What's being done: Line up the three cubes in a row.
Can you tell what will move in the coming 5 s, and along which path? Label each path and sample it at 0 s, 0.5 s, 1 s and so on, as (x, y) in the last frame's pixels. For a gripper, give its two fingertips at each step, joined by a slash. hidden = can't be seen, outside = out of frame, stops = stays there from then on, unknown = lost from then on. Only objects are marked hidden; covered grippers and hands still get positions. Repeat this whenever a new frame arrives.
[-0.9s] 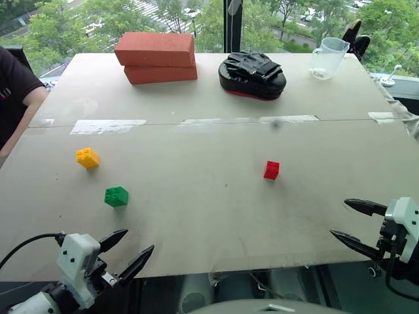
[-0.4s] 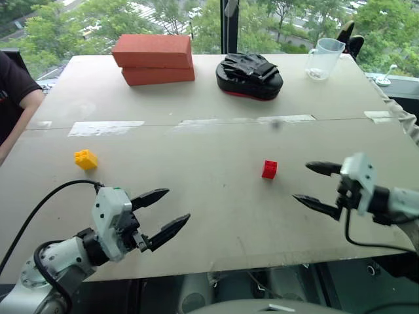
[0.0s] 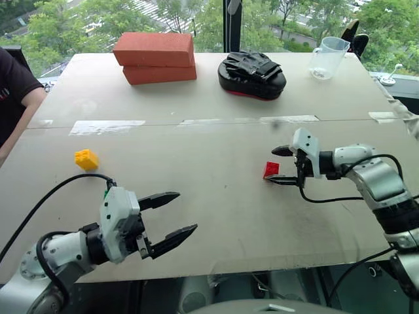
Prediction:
red toy cube: (271, 170) (268, 170) (250, 170) (246, 168) (247, 168) stops
green toy cube: (115, 198) (115, 198) (115, 198) (115, 198) (115, 198) (115, 198) (114, 194) (132, 177) (199, 160) (215, 166) (218, 165)
left gripper: (180, 194)/(198, 224) (179, 199)/(198, 232) (176, 201)/(195, 233) (170, 205)/(191, 236) (130, 203)/(159, 215) (89, 198)/(125, 191) (99, 192)/(125, 188) (125, 174)/(141, 176) (199, 153)/(205, 166) (215, 158)/(220, 172) (218, 158)/(222, 171)
right gripper: (271, 152)/(264, 178) (266, 159)/(262, 176) (246, 160)/(246, 175) (239, 159)/(242, 178) (247, 161)/(250, 190) (256, 162)/(259, 203) (263, 160)/(263, 200) (274, 160)/(270, 198) (292, 164)/(281, 197) (299, 167)/(285, 199) (301, 170)/(288, 201)

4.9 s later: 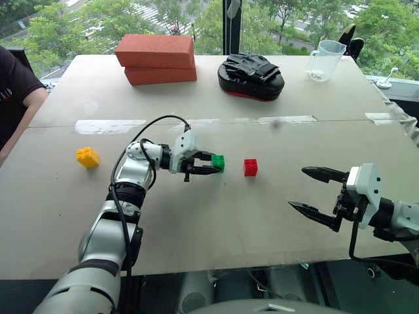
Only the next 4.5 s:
yellow toy cube: (86, 159) (86, 159) hidden (86, 159) (93, 155) (127, 151) (181, 163) (184, 170) (180, 174) (178, 176)
left gripper: (218, 157)/(223, 169) (217, 161)/(221, 174) (161, 147)/(177, 159) (77, 166)/(109, 162) (85, 156)/(108, 154) (120, 148)/(136, 149) (180, 155)/(187, 167) (185, 161)/(189, 175) (167, 167)/(176, 185) (143, 185)/(160, 203)
right gripper: (301, 169)/(287, 201) (301, 170)/(288, 203) (293, 164)/(282, 197) (276, 158)/(267, 192) (274, 161)/(266, 195) (274, 164)/(266, 198) (285, 163)/(274, 197) (292, 165)/(279, 197) (303, 173)/(291, 204) (325, 186)/(310, 215)

